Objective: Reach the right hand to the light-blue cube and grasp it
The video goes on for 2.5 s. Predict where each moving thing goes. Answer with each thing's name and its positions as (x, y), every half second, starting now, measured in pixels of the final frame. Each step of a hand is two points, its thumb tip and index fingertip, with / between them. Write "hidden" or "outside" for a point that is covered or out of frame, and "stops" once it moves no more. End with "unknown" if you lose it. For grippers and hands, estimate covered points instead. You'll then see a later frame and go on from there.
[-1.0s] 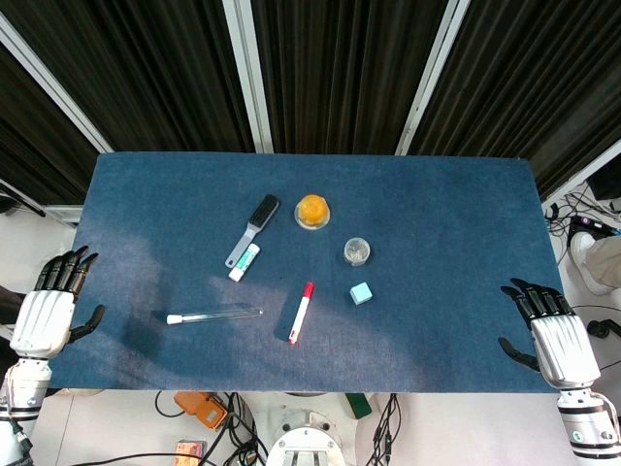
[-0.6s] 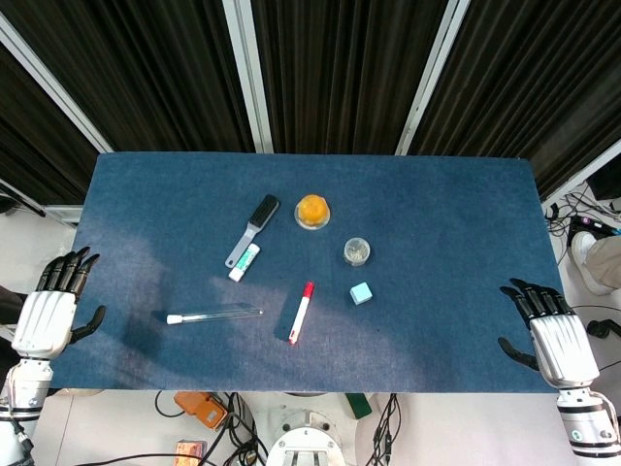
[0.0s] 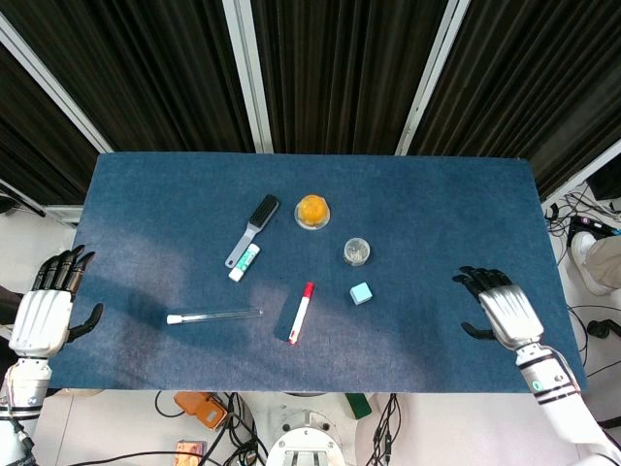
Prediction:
light-blue cube: (361, 293) (361, 293) (361, 293) (360, 292) (364, 288) (381, 269)
right robot hand: (463, 324)/(453, 279) (408, 301)/(392, 261) (376, 304)/(358, 270) (364, 301)/(352, 276) (365, 298)/(361, 279) (380, 281)/(381, 259)

